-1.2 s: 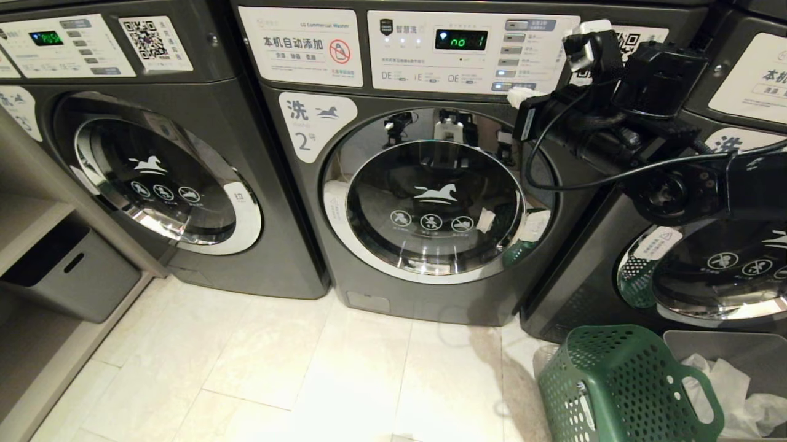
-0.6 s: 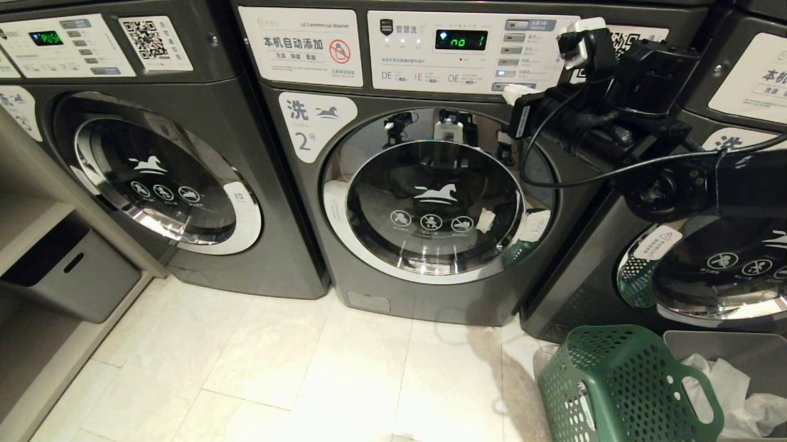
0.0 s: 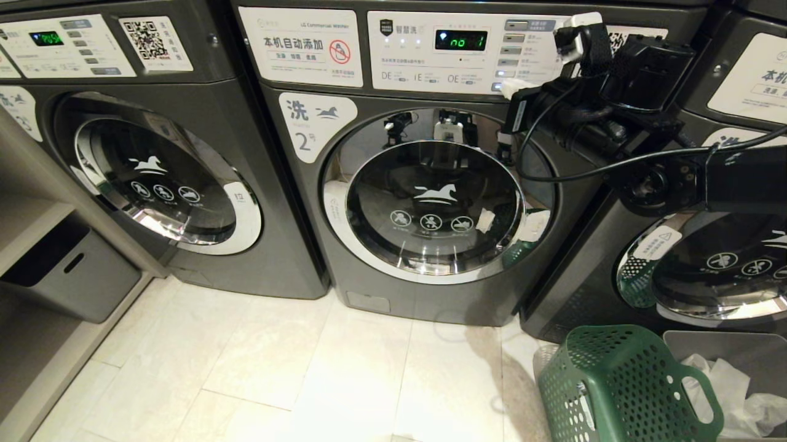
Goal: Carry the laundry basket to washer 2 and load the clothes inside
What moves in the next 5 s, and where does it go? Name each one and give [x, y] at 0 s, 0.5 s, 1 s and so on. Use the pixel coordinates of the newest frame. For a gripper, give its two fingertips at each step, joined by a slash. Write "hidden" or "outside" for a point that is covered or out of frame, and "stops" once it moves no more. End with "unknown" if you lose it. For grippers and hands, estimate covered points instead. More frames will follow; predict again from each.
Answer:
right gripper: [500, 87]/[504, 81] [496, 90]/[500, 85] [495, 92]/[499, 87] [498, 91]/[502, 86] [497, 90]/[500, 85] [494, 90]/[498, 85] [499, 89]/[503, 83] [510, 95]/[514, 89] [518, 135]/[522, 128] [577, 244]/[580, 238] outside

